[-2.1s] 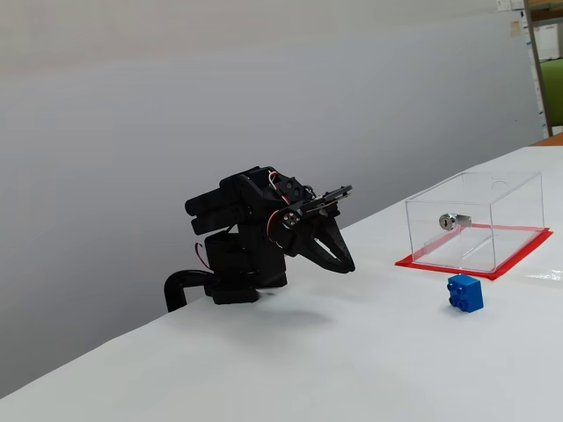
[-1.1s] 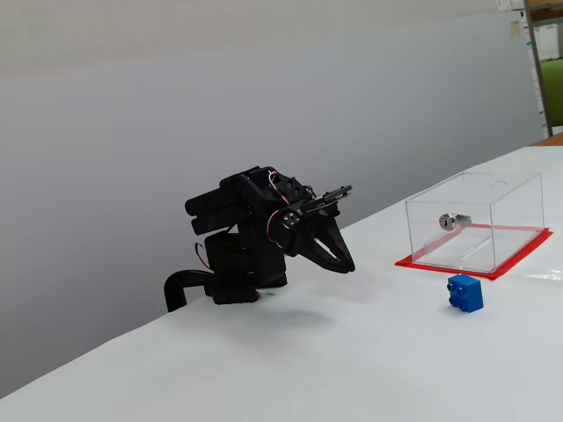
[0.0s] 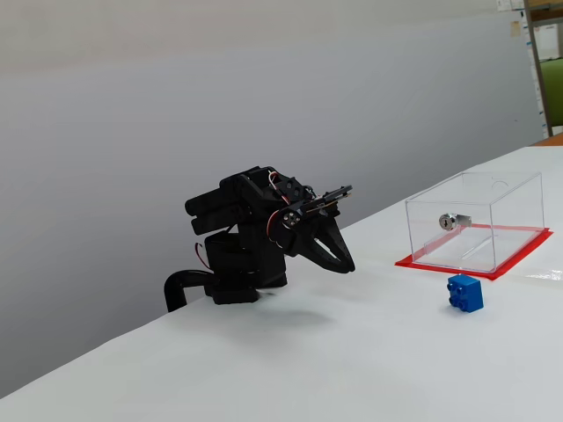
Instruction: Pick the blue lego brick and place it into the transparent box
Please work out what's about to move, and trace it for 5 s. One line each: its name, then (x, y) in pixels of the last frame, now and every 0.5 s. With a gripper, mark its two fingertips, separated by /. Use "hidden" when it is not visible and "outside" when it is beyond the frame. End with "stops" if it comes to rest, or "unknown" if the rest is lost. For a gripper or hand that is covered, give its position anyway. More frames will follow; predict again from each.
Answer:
black robot gripper: (347, 272)/(354, 269) (347, 272)/(354, 269) (347, 272)/(354, 269) (347, 272)/(354, 269) (347, 272)/(354, 269) (347, 272)/(354, 269) (347, 272)/(354, 269) (347, 272)/(354, 269) (348, 275)/(354, 272) (348, 279)/(355, 277) (357, 242)/(363, 239)

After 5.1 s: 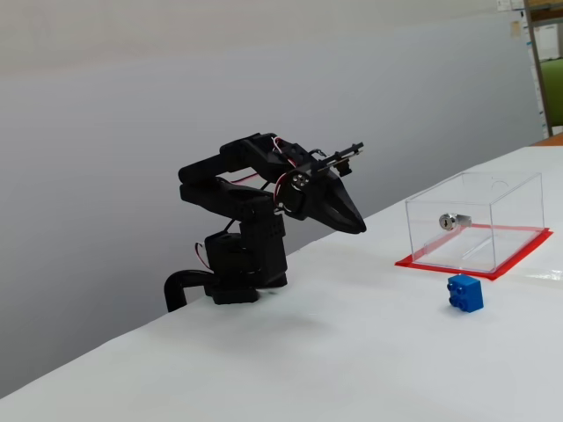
black robot gripper: (359, 233)/(365, 229) (376, 216)/(381, 212) (400, 211)/(406, 209) (429, 207)/(435, 204) (451, 207)/(457, 204) (434, 228)/(453, 218) (419, 248)/(450, 232) (423, 267)/(458, 250) (435, 280)/(471, 264) (443, 291)/(477, 276) (447, 298)/(481, 283)

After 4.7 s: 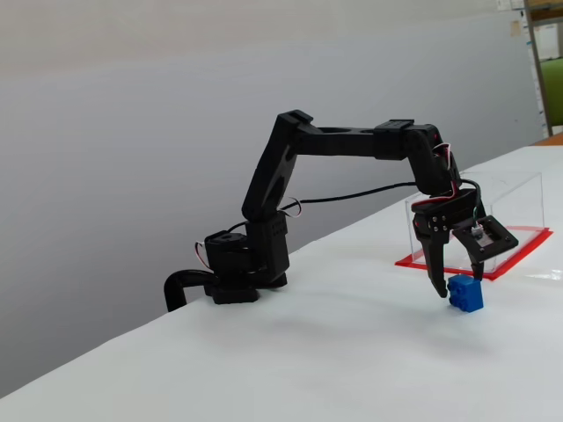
blue lego brick: (465, 293) (465, 293) (473, 289) (478, 266) (483, 242) (487, 219) (466, 172) (472, 132) (477, 132) (483, 133) (482, 138)
black robot gripper: (444, 296)/(479, 281) (449, 300)/(482, 284) (463, 296)/(482, 283) (467, 273)/(484, 259) (471, 249)/(487, 234) (475, 226)/(489, 210) (453, 179)/(466, 163) (464, 137)/(471, 125) (474, 137)/(477, 127) (483, 137)/(483, 129) (483, 142)/(482, 134)

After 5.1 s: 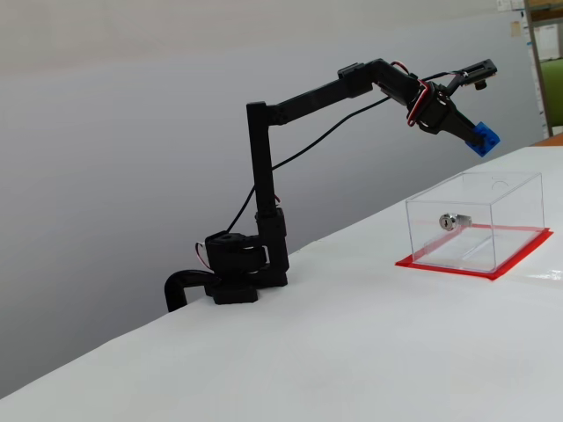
blue lego brick: (482, 139) (459, 235) (466, 234) (473, 232) (479, 231) stops
black robot gripper: (483, 143)/(482, 135) (486, 149)/(480, 134) (481, 146)/(477, 135) (477, 143)/(474, 136) (473, 141)/(472, 137) (429, 139)/(431, 136) (362, 178)/(369, 176) (354, 247)/(360, 244) (350, 262)/(356, 259) (347, 274)/(354, 271) (347, 274)/(354, 271)

